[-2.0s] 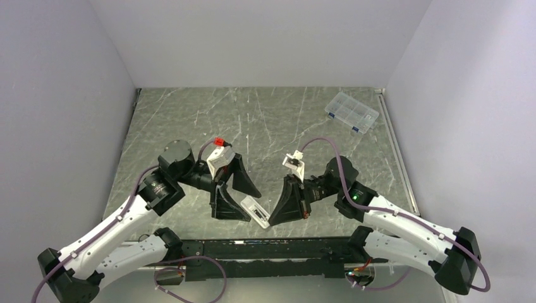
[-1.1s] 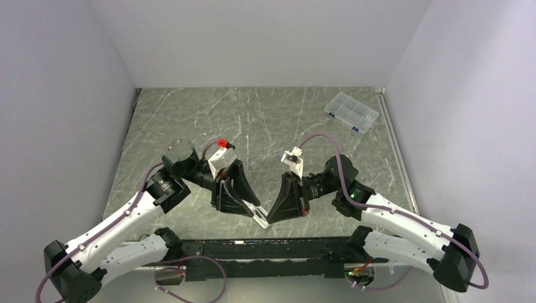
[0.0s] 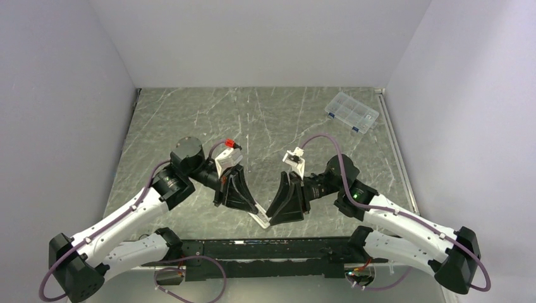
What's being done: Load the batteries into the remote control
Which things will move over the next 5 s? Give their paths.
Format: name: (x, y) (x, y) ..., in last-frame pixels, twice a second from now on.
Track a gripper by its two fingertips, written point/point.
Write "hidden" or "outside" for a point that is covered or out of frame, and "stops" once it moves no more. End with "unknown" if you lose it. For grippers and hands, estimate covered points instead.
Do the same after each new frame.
white battery cover: (260, 212) (263, 208) (267, 200) (264, 193) (261, 194) (263, 197) stops
robot's left gripper: (258, 211)/(258, 211) (261, 206)/(261, 206) (264, 198)/(264, 198) (259, 192)/(259, 192) (255, 191)/(255, 191) (257, 196)/(257, 196) (259, 199)/(259, 199) stops
robot's right gripper: (270, 222)/(266, 215) (275, 212)/(275, 202) (284, 200)/(288, 190) (276, 197)/(282, 187) (266, 207)/(273, 192) (264, 208)/(270, 191) (264, 208)/(269, 193) (265, 206)/(268, 197) stops

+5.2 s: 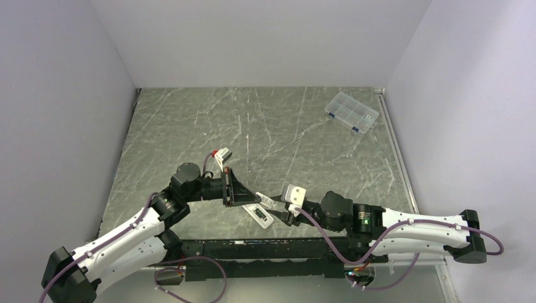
white battery cover: (265, 200) (266, 200) (266, 200) (267, 201) (270, 204) (272, 208) (269, 210) (264, 211) stops
robot's left gripper: (260, 199)/(260, 199) (260, 199)/(260, 199) (260, 199)/(260, 199) (258, 202)/(261, 198) (246, 199)/(259, 195) (232, 197)/(250, 194) (226, 200)/(247, 198) stops
robot's right gripper: (266, 209)/(270, 199) (267, 208)/(271, 198) (268, 207)/(270, 200) (269, 207)/(271, 200) (273, 209)/(276, 202) (274, 214)/(277, 209) (272, 217)/(275, 212) (268, 216)/(272, 212) (263, 217)/(266, 212) stops

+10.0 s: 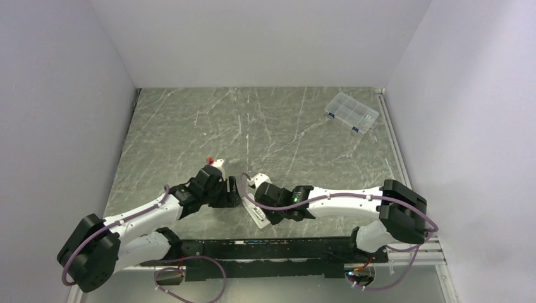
robot's right gripper: (268, 217)/(270, 215) (266, 217)/(269, 215) (265, 217)/(267, 215) (263, 215)/(264, 214) (261, 214)/(262, 214) (260, 215)/(261, 215) (258, 216)/(258, 216) (258, 216)/(258, 216) (262, 218)/(262, 218) (262, 217)/(262, 217) (259, 210)/(259, 210)

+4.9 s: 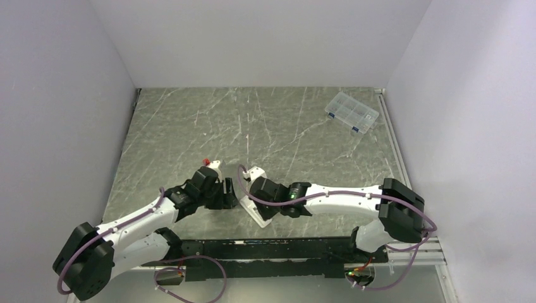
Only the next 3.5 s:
robot's left gripper: (223, 202)/(238, 202) (222, 203)/(237, 202) (222, 203)/(237, 203) (222, 203)/(237, 203) (220, 200)/(238, 200) (217, 186)/(239, 185) (205, 174)/(229, 175) (194, 171)/(220, 173)
robot's right gripper: (260, 211)/(260, 211) (259, 206)/(259, 206) (257, 210)/(257, 210) (257, 211)/(257, 211) (260, 205)/(262, 203) (270, 193)/(282, 185) (283, 182)/(304, 171) (301, 175)/(325, 167)

